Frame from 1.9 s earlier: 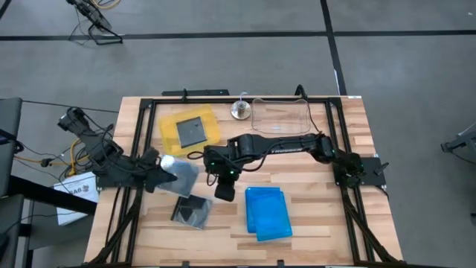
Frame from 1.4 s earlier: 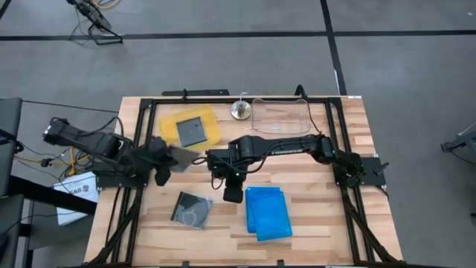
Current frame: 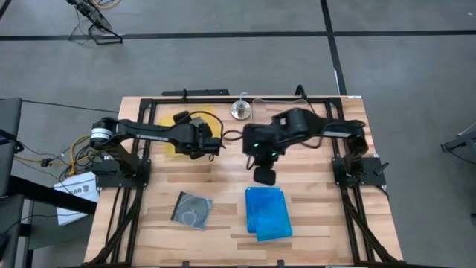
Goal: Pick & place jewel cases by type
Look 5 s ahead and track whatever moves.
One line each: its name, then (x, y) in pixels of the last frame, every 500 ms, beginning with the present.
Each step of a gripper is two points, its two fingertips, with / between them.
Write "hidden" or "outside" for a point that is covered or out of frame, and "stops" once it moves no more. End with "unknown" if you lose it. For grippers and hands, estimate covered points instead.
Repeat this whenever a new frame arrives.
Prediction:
robot's left gripper: (188, 128)/(189, 129) (185, 125)/(185, 125) (186, 124)/(187, 126) (185, 122)/(188, 129) (187, 136)/(190, 143) (194, 140)/(198, 146) (190, 143)/(192, 147) (180, 171)/(183, 172) (168, 183)/(172, 184) (165, 188)/(169, 192) (165, 196)/(170, 200)
robot's right gripper: (256, 165)/(256, 165) (264, 147)/(264, 147) (263, 143)/(263, 143) (263, 143)/(263, 143) (263, 143)/(263, 143) (263, 142)/(263, 142) (260, 151)/(260, 151) (249, 174)/(249, 174) (232, 175)/(232, 175) (221, 202)/(221, 202) (220, 212)/(220, 212)

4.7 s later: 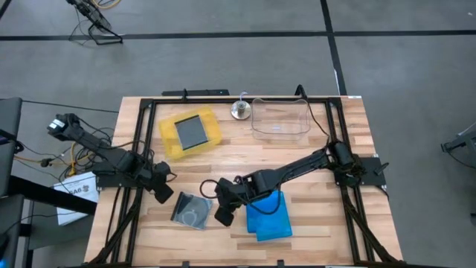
robot's left gripper: (163, 191)/(167, 195) (166, 201)/(171, 205) (171, 205)/(176, 208) (177, 206)/(183, 209) (182, 206)/(187, 209) (178, 208)/(183, 212) (180, 211)/(185, 215) (183, 213)/(187, 216) (184, 207)/(188, 209) stops
robot's right gripper: (222, 205)/(222, 205) (221, 213)/(221, 213) (218, 215)/(218, 215) (219, 218)/(219, 218) (216, 218)/(216, 218) (216, 218)/(216, 218) (215, 218)/(215, 218) stops

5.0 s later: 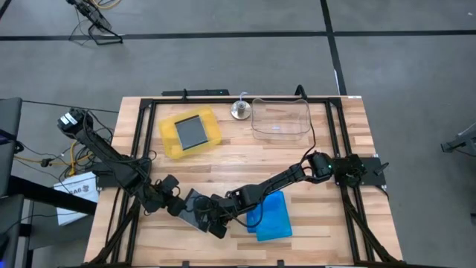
slim black jewel case: (196, 211) (180, 212) (165, 217) (159, 220) (159, 220) (159, 220) (168, 222) (181, 217) (194, 212) stops
robot's left gripper: (185, 205)/(189, 207) (190, 211)/(192, 213) (195, 207)/(196, 208) (189, 213)/(189, 214) (169, 212)/(169, 212) (156, 215)/(156, 215) (165, 219)/(165, 219) (188, 210)/(188, 210) (187, 205)/(187, 205) (167, 209)/(167, 209) (171, 211)/(171, 211)

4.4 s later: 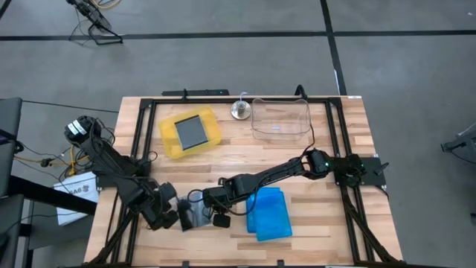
robot's left gripper: (169, 207)/(169, 207) (169, 210)/(169, 210) (172, 213)/(172, 214) (173, 213)/(175, 224) (176, 209)/(178, 221) (177, 208)/(180, 221) (181, 207)/(183, 219) (182, 206)/(185, 219) (183, 206)/(186, 219) (186, 203)/(189, 216) (186, 199)/(189, 212)
robot's right gripper: (217, 208)/(217, 208) (216, 208)/(216, 208) (218, 207)/(218, 205) (219, 211)/(216, 199) (216, 209)/(214, 197) (218, 215)/(215, 203) (211, 215)/(208, 204) (211, 213)/(208, 202) (212, 212)/(209, 201) (216, 209)/(212, 197) (216, 204)/(213, 193)

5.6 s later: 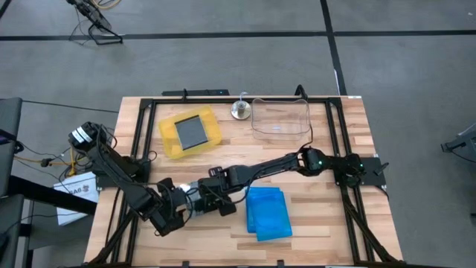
slim black jewel case: (193, 199) (194, 187) (193, 186) (193, 186) (193, 186) (187, 181) (179, 174) (174, 172) (172, 171) (173, 174) (186, 183)
robot's left gripper: (185, 193)/(190, 206) (183, 184)/(188, 196) (183, 181)/(188, 194) (183, 181)/(188, 193) (183, 181)/(188, 193) (184, 178)/(189, 189) (186, 162)/(193, 173) (185, 163)/(192, 174) (166, 167)/(176, 173) (166, 174)/(174, 179) (188, 188)/(191, 191)
robot's right gripper: (217, 202)/(214, 190) (215, 190)/(213, 178) (215, 190)/(212, 178) (215, 191)/(212, 179) (215, 191)/(212, 179) (216, 189)/(213, 178) (199, 179)/(197, 167) (196, 179)/(196, 167) (193, 175)/(198, 166) (195, 181)/(199, 172) (211, 190)/(213, 180)

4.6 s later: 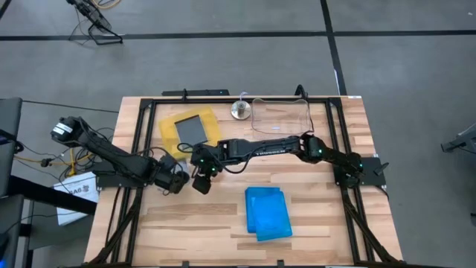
slim black jewel case: (173, 174) (190, 185) (195, 190) (194, 190) (194, 190) (196, 190) (196, 191) (195, 191) (193, 193) stops
robot's left gripper: (169, 175)/(175, 179) (189, 191)/(192, 194) (188, 192)/(191, 194) (171, 192)/(175, 193) (170, 191)/(174, 191) (174, 195)/(179, 196) (176, 196)/(185, 195) (177, 194)/(185, 194) (182, 193)/(189, 193) (182, 187)/(189, 187) (184, 190)/(191, 190)
robot's right gripper: (196, 184)/(200, 174) (217, 191)/(218, 180) (213, 192)/(216, 182) (210, 192)/(215, 184) (209, 186)/(215, 178) (211, 189)/(218, 183) (210, 193)/(217, 186) (207, 196)/(215, 190) (204, 199)/(212, 194) (186, 204)/(192, 200) (188, 198)/(195, 195)

